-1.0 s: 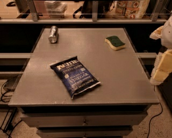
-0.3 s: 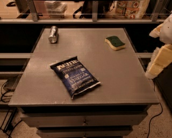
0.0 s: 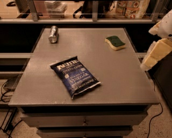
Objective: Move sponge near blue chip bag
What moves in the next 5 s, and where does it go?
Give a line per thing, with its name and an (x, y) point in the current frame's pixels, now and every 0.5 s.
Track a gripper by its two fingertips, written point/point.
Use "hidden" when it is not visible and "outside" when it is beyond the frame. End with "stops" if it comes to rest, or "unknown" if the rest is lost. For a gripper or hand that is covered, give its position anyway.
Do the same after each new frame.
robot gripper: (143, 68)/(144, 62) (136, 57)/(136, 51) (131, 50)/(131, 44) (126, 46)/(127, 41) (120, 43)/(122, 39) (114, 41)/(115, 37) (108, 41)/(109, 37) (105, 41)/(106, 37) (103, 43)/(105, 38) (104, 45)/(107, 39) (106, 46)/(110, 40)

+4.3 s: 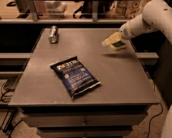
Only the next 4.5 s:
green and yellow sponge: (115, 43) (115, 43) (115, 44) (114, 43) (112, 38) (109, 34) (103, 38) (96, 47) (91, 57) (87, 67)
robot gripper: (103, 45)/(106, 39) (106, 46)/(109, 40) (108, 47)/(112, 41) (110, 47)/(113, 40) (107, 43)/(111, 36) (105, 39)/(109, 32) (100, 44)/(103, 36) (94, 53)/(97, 45) (90, 64)/(92, 54) (87, 74)/(88, 62)

